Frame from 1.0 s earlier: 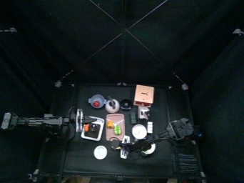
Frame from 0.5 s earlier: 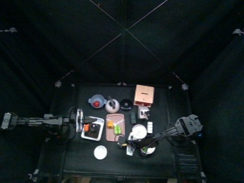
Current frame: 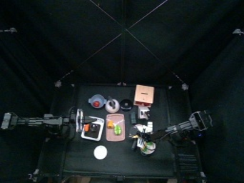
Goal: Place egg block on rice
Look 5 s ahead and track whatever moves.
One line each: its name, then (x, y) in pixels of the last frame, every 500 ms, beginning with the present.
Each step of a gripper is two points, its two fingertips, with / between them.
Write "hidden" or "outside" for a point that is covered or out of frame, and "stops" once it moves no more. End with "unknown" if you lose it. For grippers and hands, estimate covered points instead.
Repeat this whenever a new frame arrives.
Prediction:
yellow egg block: (136, 136) (140, 133) stops
robot's right gripper: (135, 139)/(137, 134) (138, 135)/(140, 131) (139, 136)/(141, 131) (139, 136)/(141, 131) (139, 136)/(141, 131) (139, 136)/(141, 131) (139, 136)/(141, 131) (139, 136)/(141, 131) stops

